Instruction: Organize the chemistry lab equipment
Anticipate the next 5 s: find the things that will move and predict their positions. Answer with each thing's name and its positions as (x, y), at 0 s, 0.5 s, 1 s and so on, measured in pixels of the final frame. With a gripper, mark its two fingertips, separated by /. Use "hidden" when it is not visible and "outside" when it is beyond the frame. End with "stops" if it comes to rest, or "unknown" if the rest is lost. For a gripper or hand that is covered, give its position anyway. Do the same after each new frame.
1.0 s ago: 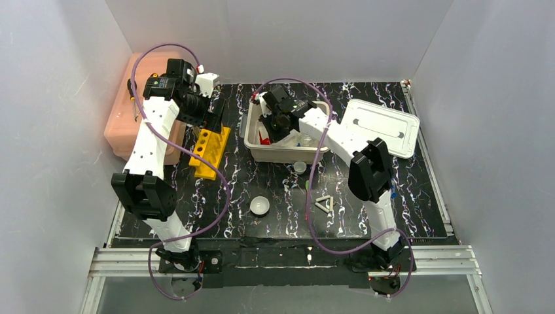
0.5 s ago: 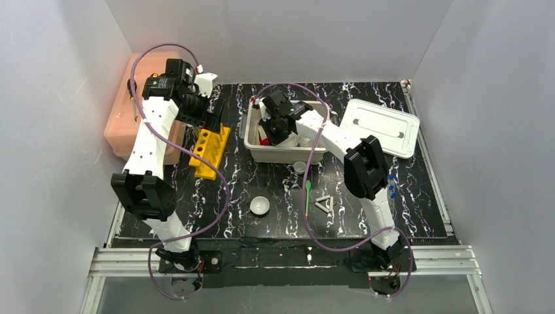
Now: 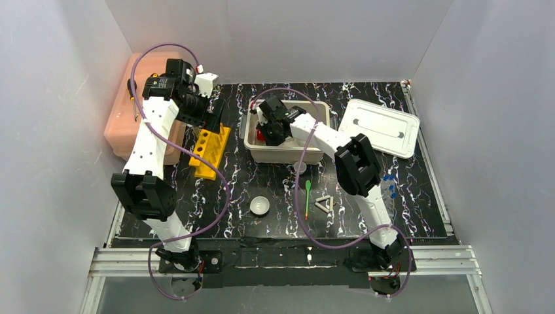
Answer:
small white round dish: (259, 206) (259, 206) (259, 206) (259, 206) (259, 206) (259, 206) (259, 206) (260, 206) (259, 205) (262, 183) (281, 136)
robot's right gripper: (269, 148)/(270, 147) (266, 147)/(273, 143) (262, 146)/(273, 139) (258, 131)/(271, 122) (258, 136)/(269, 128) (268, 197)/(276, 188) (263, 203)/(270, 195) (266, 205)/(269, 202) (265, 201)/(265, 201) (265, 163)/(265, 163) (297, 125)/(297, 125)

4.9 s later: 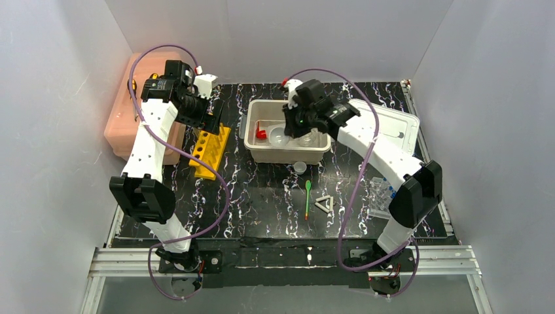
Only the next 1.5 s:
small white round dish: (278, 136) (293, 136) (295, 139) (295, 140)
robot's right gripper: (285, 133)/(285, 133) (301, 133)/(301, 133) (303, 139)/(303, 139) (299, 143)/(299, 143)

